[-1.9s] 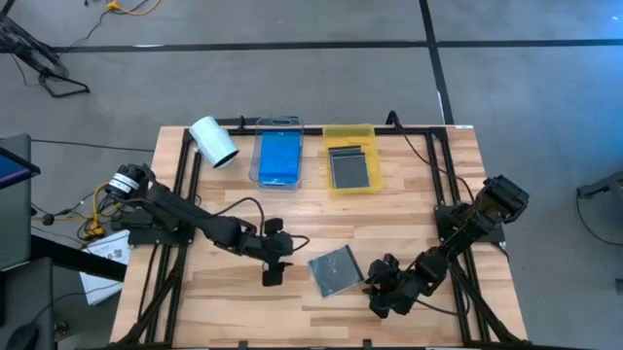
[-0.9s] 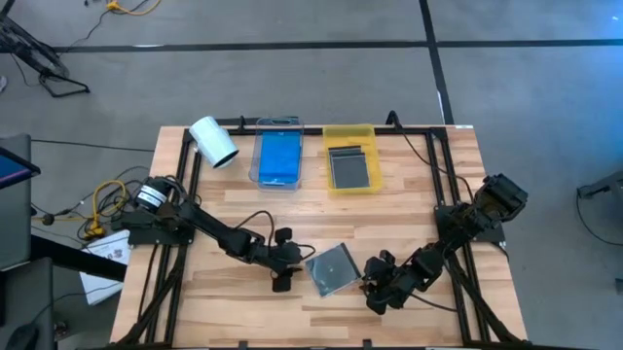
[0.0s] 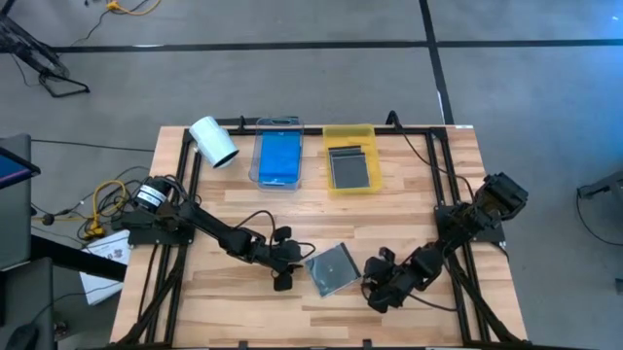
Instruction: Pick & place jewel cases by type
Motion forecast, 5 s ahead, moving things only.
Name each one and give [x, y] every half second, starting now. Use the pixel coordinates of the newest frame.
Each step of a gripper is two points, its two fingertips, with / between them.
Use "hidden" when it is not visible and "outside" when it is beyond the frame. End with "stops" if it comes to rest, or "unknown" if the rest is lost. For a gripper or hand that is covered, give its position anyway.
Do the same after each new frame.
robot's left gripper: [299, 259]/[299, 267] [300, 260]/[300, 267] [300, 260]/[300, 267] [299, 261]/[299, 267] [298, 261]/[298, 266] [298, 261]/[298, 266] [302, 262]/[302, 265] [303, 262]/[303, 263] [305, 259]/[305, 260] [306, 257]/[306, 258] [308, 255]/[308, 255]
robot's right gripper: [363, 282]/[364, 275] [363, 277]/[365, 269] [360, 278]/[360, 272] [355, 277]/[356, 271] [353, 283]/[353, 278] [356, 279]/[356, 275] [357, 275]/[357, 271] [356, 273]/[357, 268] stops

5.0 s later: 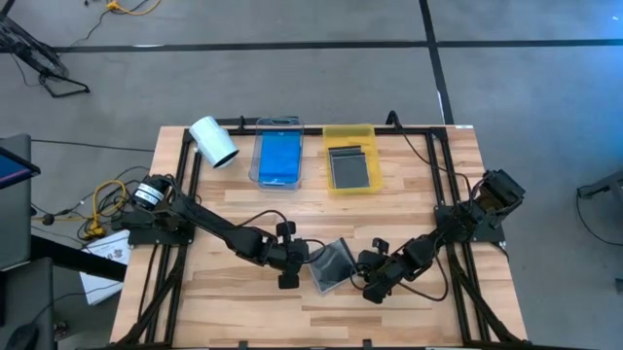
robot's right gripper: [356, 270]/[357, 265] [359, 271]/[360, 266] [364, 275]/[365, 271] [368, 280]/[369, 275] [368, 280]/[370, 276] [375, 283]/[377, 279] [386, 270]/[388, 266] [374, 257]/[378, 253] [365, 246]/[370, 240] [362, 241]/[366, 236] [349, 249]/[353, 244]

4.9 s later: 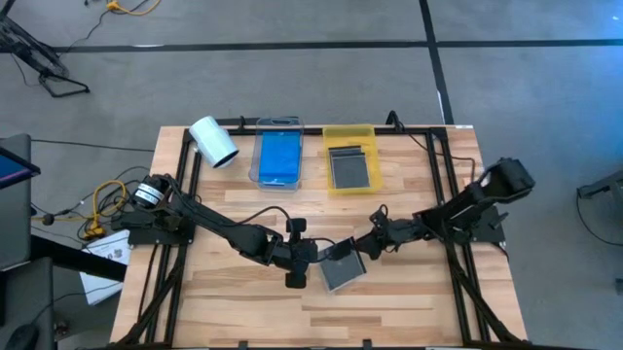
clear and black jewel case: [342, 264] [340, 267] [335, 270] [333, 271] [333, 272] [332, 272] [332, 271] [331, 271] [330, 271] [330, 261] [339, 237]
robot's left gripper: [316, 252]/[316, 252] [315, 253]/[315, 253] [313, 252]/[313, 252] [312, 249]/[312, 249] [304, 241]/[304, 241] [296, 240]/[296, 240] [293, 239]/[293, 239] [291, 238]/[291, 238] stops
robot's right gripper: [352, 247]/[356, 242] [348, 257]/[351, 251] [350, 259]/[351, 255] [351, 259]/[351, 257] [352, 262]/[352, 260] [351, 261]/[351, 260] [351, 261]/[351, 260] [351, 261]/[351, 260] [350, 261]/[350, 260] [351, 251]/[351, 250] [360, 230]/[360, 229]

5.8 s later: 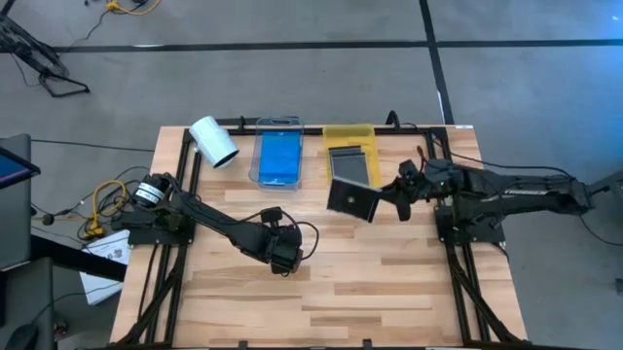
clear and black jewel case: [353, 199] [362, 170] [367, 155] [368, 150] [364, 151] [365, 158] [366, 165] [364, 172] [368, 175] [367, 177] [359, 177]
robot's left gripper: [288, 235]/[288, 235] [283, 236]/[283, 236] [293, 227]/[293, 227] [255, 192]/[255, 192] [256, 185]/[256, 185] [256, 182]/[256, 182] [254, 180]/[254, 180] [255, 181]/[255, 181] stops
robot's right gripper: [373, 196]/[373, 194] [387, 164]/[388, 162] [377, 147]/[378, 145] [379, 142]/[380, 140] [372, 140]/[372, 138] [371, 149]/[371, 147] [370, 159]/[370, 157] [369, 167]/[369, 164] [370, 175]/[369, 173] [365, 175]/[365, 172] [359, 171]/[358, 164]

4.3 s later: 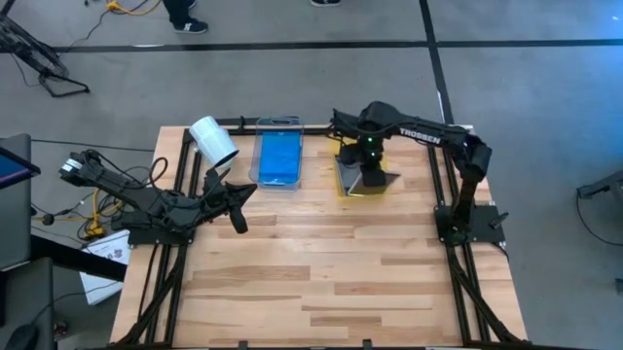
clear and black jewel case: [370, 177] [362, 177] stops
robot's left gripper: [257, 184]/[257, 184] [256, 184]/[256, 184] [257, 185]/[257, 185] [251, 174]/[251, 174] [268, 172]/[268, 172] [264, 159]/[264, 159] [235, 166]/[235, 166] [228, 173]/[228, 173] [228, 179]/[228, 179] [237, 192]/[237, 192] [242, 198]/[242, 198]
robot's right gripper: [368, 176]/[367, 174] [362, 176]/[361, 171] [357, 162]/[358, 153] [348, 136]/[350, 125] [361, 138]/[361, 127] [369, 157]/[369, 149] [379, 169]/[380, 162] [385, 181]/[386, 175] [395, 183]/[395, 178] [393, 188]/[393, 183] [391, 192]/[391, 187]

